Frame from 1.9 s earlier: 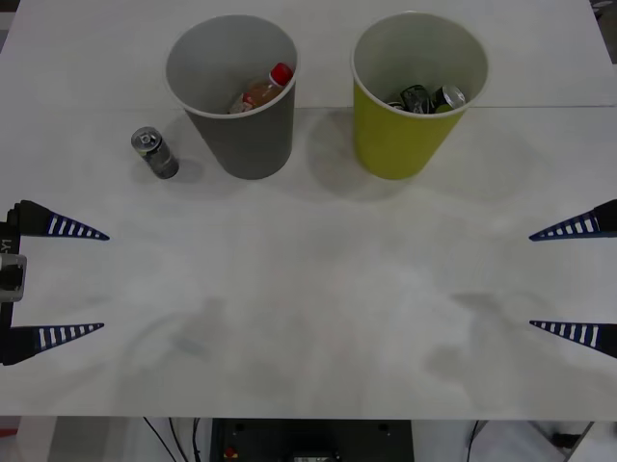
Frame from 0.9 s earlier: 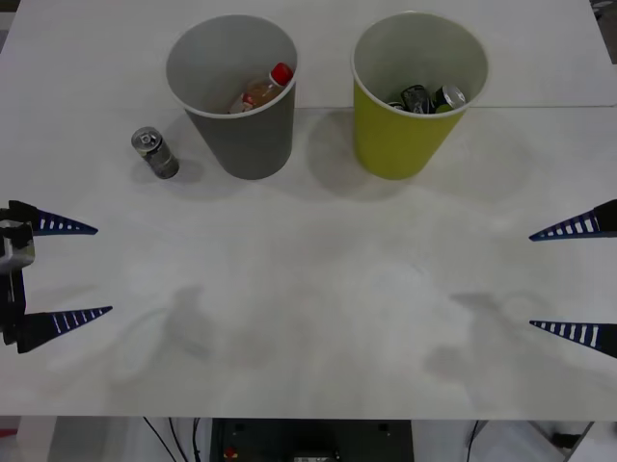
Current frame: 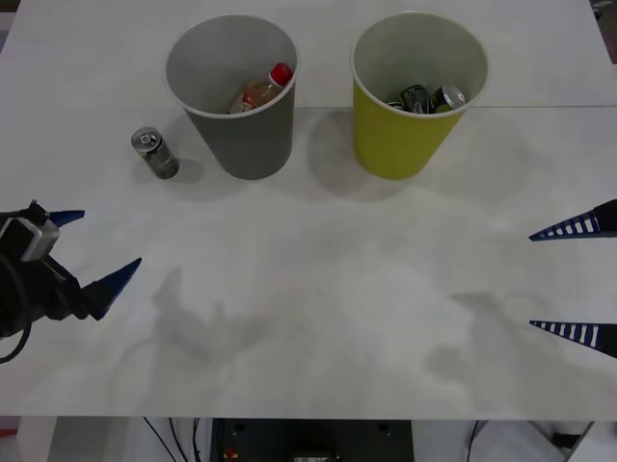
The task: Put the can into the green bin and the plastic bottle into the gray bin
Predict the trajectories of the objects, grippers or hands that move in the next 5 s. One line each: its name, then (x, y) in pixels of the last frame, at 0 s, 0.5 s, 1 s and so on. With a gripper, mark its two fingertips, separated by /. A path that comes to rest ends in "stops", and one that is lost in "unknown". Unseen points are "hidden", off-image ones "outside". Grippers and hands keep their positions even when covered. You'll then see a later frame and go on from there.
black Pepsi can: (155, 153) (155, 153) (155, 153) (155, 153) (155, 153) (155, 153) (155, 153) (155, 153) (147, 151) (147, 151) (145, 166)
robot's left gripper: (134, 263)/(82, 219) (142, 239)/(86, 204) (140, 219)/(83, 195) (144, 200)/(87, 182) (154, 187)/(98, 174) (166, 178)/(112, 168) (167, 165)/(114, 157) (172, 152)/(119, 146) (160, 150)/(132, 146) (151, 149)/(147, 149) (149, 161)/(146, 160)

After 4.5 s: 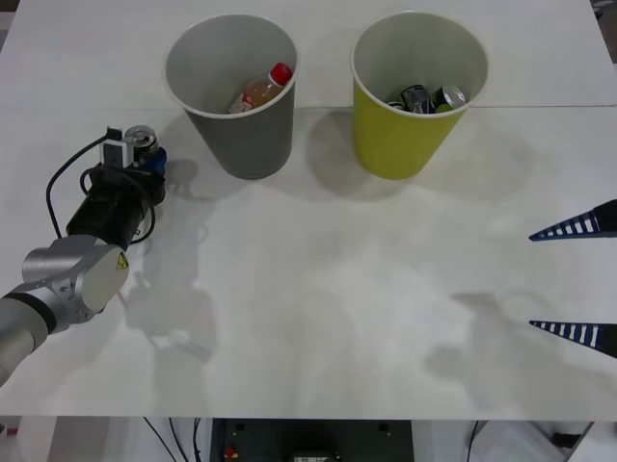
black Pepsi can: (148, 151) (145, 167) (142, 183) (140, 194) (157, 131) (192, 71) (249, 30) (309, 8) (365, 3) (417, 2) (420, 26)
robot's left gripper: (151, 149)/(147, 149) (148, 163)/(145, 162) (135, 197)/(132, 195) (149, 202)/(146, 199) (162, 158)/(160, 154) (195, 75)/(192, 72) (260, 26)/(257, 22) (318, 10)/(315, 6) outside outside outside

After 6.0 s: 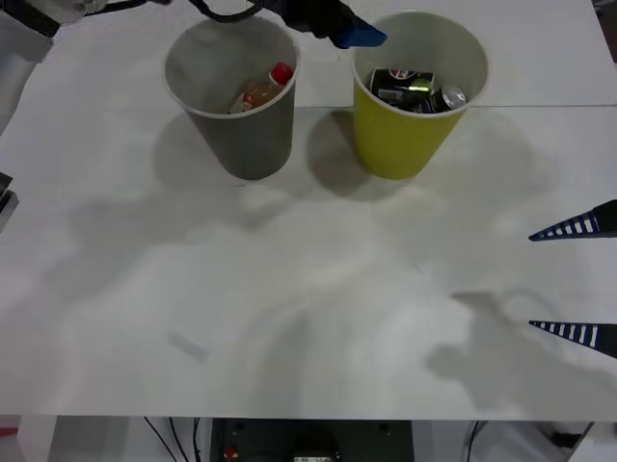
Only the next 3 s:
robot's left gripper: (377, 28)/outside (286, 82)/(255, 12) (213, 158)/(188, 86) (178, 231)/(161, 154) (147, 304)/(140, 222) (113, 332)/(116, 250) (82, 337)/(92, 257)

